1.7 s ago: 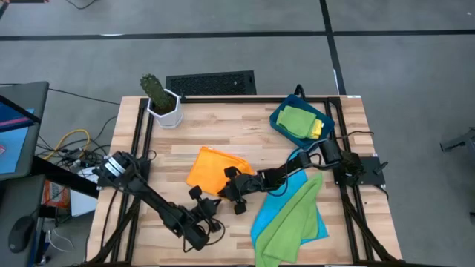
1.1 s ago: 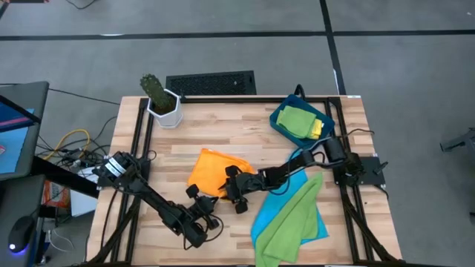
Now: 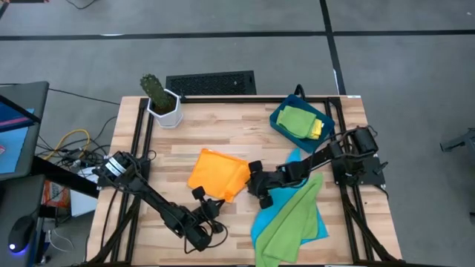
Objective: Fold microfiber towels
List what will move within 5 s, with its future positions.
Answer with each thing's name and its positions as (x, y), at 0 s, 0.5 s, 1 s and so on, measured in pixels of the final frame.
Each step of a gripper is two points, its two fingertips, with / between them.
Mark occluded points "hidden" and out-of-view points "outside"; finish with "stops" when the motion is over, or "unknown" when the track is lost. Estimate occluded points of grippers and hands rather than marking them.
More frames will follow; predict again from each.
robot's left gripper: (225, 200)/(225, 200) (222, 195)/(222, 195) (223, 196)/(223, 196) (235, 203)/(235, 203) (230, 192)/(230, 192) (228, 190)/(228, 190) (230, 191)/(230, 191) (230, 191)/(230, 191) (235, 208)/(235, 208) (236, 201)/(236, 201) (237, 201)/(237, 201)
robot's right gripper: (248, 191)/(246, 184) (242, 183)/(240, 177) (227, 178)/(226, 172) (241, 183)/(240, 176) (252, 206)/(250, 200) (250, 206)/(249, 201) (251, 209)/(250, 204) (250, 210)/(249, 203) (251, 207)/(251, 206) stops

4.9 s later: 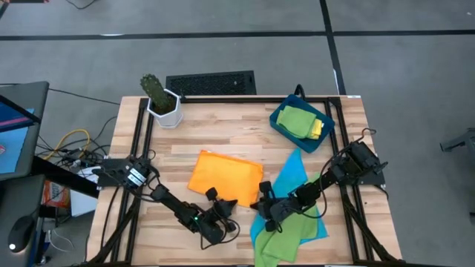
robot's left gripper: (237, 201)/(237, 201) (236, 202)/(236, 202) (238, 206)/(238, 206) (230, 213)/(230, 213) (211, 193)/(211, 193) stops
robot's right gripper: (251, 206)/(250, 205) (236, 200)/(236, 200) (228, 199)/(228, 199) (224, 201)/(224, 200) (224, 201)/(224, 200) (220, 201)/(219, 201) (219, 201)/(218, 200) (217, 202)/(214, 195) (251, 199)/(248, 192) (256, 203)/(254, 196) (261, 205)/(257, 199)

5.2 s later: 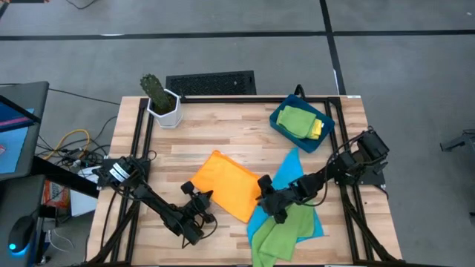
orange towel: (229, 185) (237, 188) (240, 189) (241, 187) (239, 182) (237, 179) (237, 178) (237, 177) (235, 176) stops
light blue towel: (286, 206) (289, 208) (294, 210) stops
loose green towel: (286, 225) (288, 226) (293, 228) stops
robot's left gripper: (210, 190)/(210, 190) (207, 186)/(207, 186) (213, 187)/(213, 187) (241, 205)/(241, 205) (228, 188)/(228, 188) (226, 185)/(226, 185) (226, 185)/(226, 185) (226, 185)/(226, 185) (227, 185)/(227, 185) (227, 186)/(227, 186) (221, 181)/(221, 181)
robot's right gripper: (259, 203)/(257, 198) (269, 210)/(267, 205) (271, 204)/(270, 197) (263, 203)/(261, 196) (262, 206)/(260, 198) (256, 216)/(252, 208) (252, 213)/(249, 205) (251, 208)/(251, 207) (241, 204)/(240, 203) (236, 198)/(235, 198) (235, 198)/(234, 197)

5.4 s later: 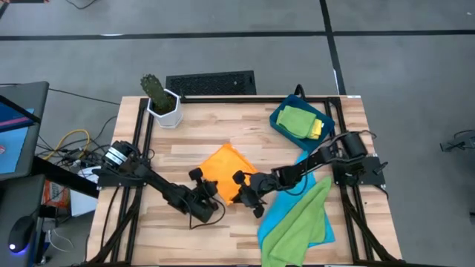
robot's left gripper: (216, 181)/(216, 181) (216, 181)/(216, 181) (216, 181)/(216, 181) (221, 199)/(221, 199) (224, 200)/(224, 200) (225, 198)/(225, 198) (225, 200)/(225, 200) (224, 198)/(224, 198) stops
robot's right gripper: (231, 202)/(231, 201) (223, 197)/(223, 196) (225, 196)/(224, 195) (225, 194)/(224, 192) (225, 195)/(224, 192) (225, 195)/(224, 192) (225, 195)/(224, 193) (226, 196)/(224, 193) (227, 194)/(224, 188) (266, 194)/(261, 188) (269, 197)/(262, 190)

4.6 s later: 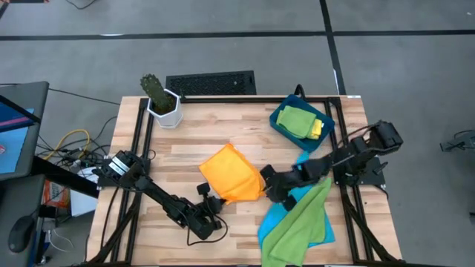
robot's left gripper: (221, 201)/(221, 201) (221, 201)/(221, 201) (221, 201)/(221, 201) (221, 201)/(221, 201) (221, 201)/(221, 201) (221, 201)/(221, 201) (220, 202)/(220, 202) (220, 202)/(220, 202) (220, 203)/(220, 203) (221, 205)/(221, 205) (220, 189)/(220, 189)
robot's right gripper: (266, 196)/(262, 190) (270, 197)/(263, 190) (262, 190)/(257, 183) (260, 190)/(256, 185) (259, 191)/(259, 191) (258, 184)/(258, 184) (254, 177)/(254, 175) (251, 171)/(250, 166) (251, 173)/(248, 164) (244, 179)/(243, 177) (244, 177)/(244, 176)

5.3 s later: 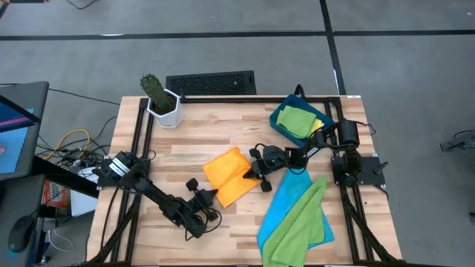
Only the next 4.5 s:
orange towel: (232, 177) (232, 177) (231, 176) (231, 175) (231, 175) (231, 174) (232, 174) (232, 174) (234, 173) (242, 180)
robot's left gripper: (217, 190)/(217, 190) (221, 191)/(221, 191) (228, 193)/(228, 193) (229, 194)/(229, 194) (229, 193)/(229, 193) (230, 191)/(230, 191) (224, 176)/(224, 176) (208, 168)/(208, 168) (208, 169)/(208, 169) (222, 195)/(222, 195)
robot's right gripper: (244, 177)/(244, 177) (244, 178)/(244, 177) (243, 175)/(243, 174) (243, 167)/(243, 167) (244, 160)/(244, 160) (247, 173)/(247, 172) (247, 172)/(247, 171) (245, 173)/(246, 170) (246, 184)/(247, 181) (251, 169)/(252, 167)

